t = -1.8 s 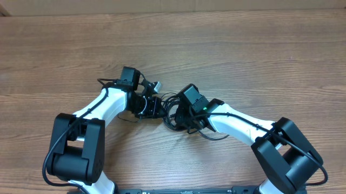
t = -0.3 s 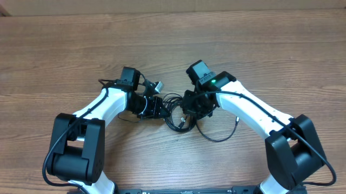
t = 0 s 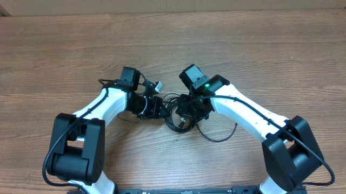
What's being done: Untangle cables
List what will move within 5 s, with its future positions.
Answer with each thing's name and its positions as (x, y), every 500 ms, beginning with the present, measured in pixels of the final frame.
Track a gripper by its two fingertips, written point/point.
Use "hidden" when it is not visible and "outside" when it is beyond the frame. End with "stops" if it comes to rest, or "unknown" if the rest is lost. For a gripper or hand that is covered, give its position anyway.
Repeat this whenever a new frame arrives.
robot's right gripper: (183, 116)/(185, 116) (192, 121)/(195, 122) (187, 123)/(187, 123) (185, 121)/(191, 123) (186, 123)/(188, 123) (182, 120)/(187, 122) (187, 121)/(190, 122) (187, 123)/(190, 124) (186, 122)/(187, 123) (184, 122)/(186, 123) (183, 121)/(183, 121)

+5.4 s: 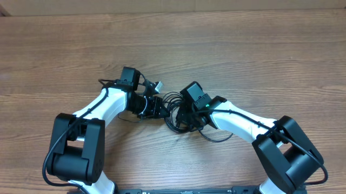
robot's right gripper: (181, 120)/(181, 120) (178, 124)/(180, 124) (191, 119)/(209, 123) (224, 121)/(241, 128) (219, 126)/(226, 130) (211, 129)/(211, 129) (195, 116)/(195, 116) (195, 131)/(202, 132) (204, 140)/(216, 139) (197, 140)/(208, 137) (196, 142)/(196, 142)

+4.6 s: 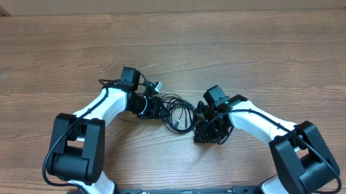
robot's left gripper: (169, 115)/(170, 115) (169, 115)/(170, 115) (169, 115)/(170, 115) (169, 115)/(170, 115) (169, 115)/(170, 115) (169, 115)/(170, 115) (162, 116)/(172, 115) (159, 116)/(170, 115) (161, 116)/(173, 114) (174, 116)/(178, 115) (164, 115)/(177, 113)
robot's right gripper: (196, 142)/(203, 140) (193, 138)/(193, 138) (194, 143)/(196, 143) (193, 140)/(193, 140) (176, 106)/(176, 106) (187, 113)/(193, 113) (188, 112)/(195, 112) (191, 110)/(198, 111) (194, 114)/(202, 116) (176, 113)/(184, 115) (175, 114)/(184, 116)

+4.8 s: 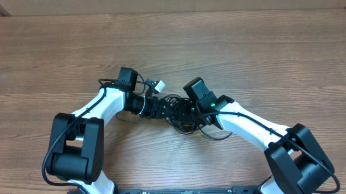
robot's left gripper: (169, 115)/(177, 114) (163, 116)/(177, 113) (156, 113)/(173, 112) (151, 110)/(173, 113) (151, 110)/(173, 114) (133, 109)/(158, 111) (128, 108)/(153, 110) (130, 108)/(155, 110) stops
robot's right gripper: (174, 115)/(182, 117) (176, 115)/(186, 117) (188, 111)/(200, 116) (196, 110)/(208, 115) (192, 120)/(196, 122) (176, 123)/(181, 125) (164, 120)/(172, 122) (191, 105)/(199, 111) (196, 111)/(206, 118) (188, 121)/(196, 127) (170, 136)/(179, 141)

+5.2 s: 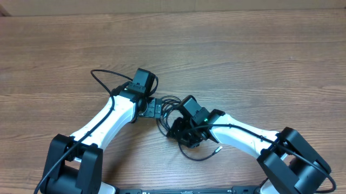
black cable bundle: (177, 120) (177, 119) (178, 119) (179, 119) (179, 119) (179, 119) (179, 119) (179, 119) (176, 120) (169, 122) (154, 124)
robot's left gripper: (130, 108)/(155, 110) (130, 108)/(155, 110) (130, 108)/(155, 110) (133, 108)/(158, 110) (147, 110)/(168, 113) (153, 113)/(171, 116) (158, 114)/(169, 117) (157, 113)/(169, 116) (159, 115)/(170, 118) (155, 119)/(161, 122) (125, 114)/(141, 119)
robot's right gripper: (168, 136)/(178, 141) (176, 113)/(191, 119) (191, 110)/(198, 113) (189, 115)/(191, 116) (192, 112)/(195, 114) (211, 111)/(217, 115) (225, 109)/(241, 120) (223, 108)/(243, 122) stops

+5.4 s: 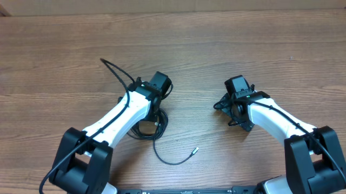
black cable bundle: (151, 124) (151, 124) (151, 124) (151, 124) (151, 124) (151, 124) (153, 124) (158, 120) (169, 109) (165, 101) (165, 101)
robot's left gripper: (122, 112)/(144, 114) (154, 122)/(156, 122) (160, 123)/(166, 124) (162, 126)/(168, 127) (159, 127)/(166, 128) (162, 127)/(166, 128) (164, 128)/(167, 128) (172, 124)/(172, 124) (184, 107)/(185, 107) (170, 99)/(170, 99) (171, 100)/(171, 100)
robot's right gripper: (223, 108)/(243, 122) (223, 108)/(243, 122) (223, 108)/(243, 122) (223, 108)/(243, 122) (223, 108)/(243, 122) (223, 108)/(243, 122) (223, 108)/(243, 122) (223, 108)/(243, 122) (223, 108)/(243, 122) (223, 108)/(243, 122) (202, 106)/(215, 114)

